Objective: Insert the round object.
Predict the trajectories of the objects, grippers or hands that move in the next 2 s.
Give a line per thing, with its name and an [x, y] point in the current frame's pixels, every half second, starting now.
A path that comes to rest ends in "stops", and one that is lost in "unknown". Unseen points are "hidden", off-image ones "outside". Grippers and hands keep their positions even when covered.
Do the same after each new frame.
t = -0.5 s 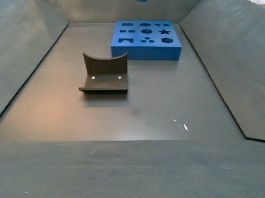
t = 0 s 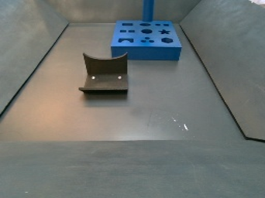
blue cylindrical peg: [148, 10] [146, 16] stops

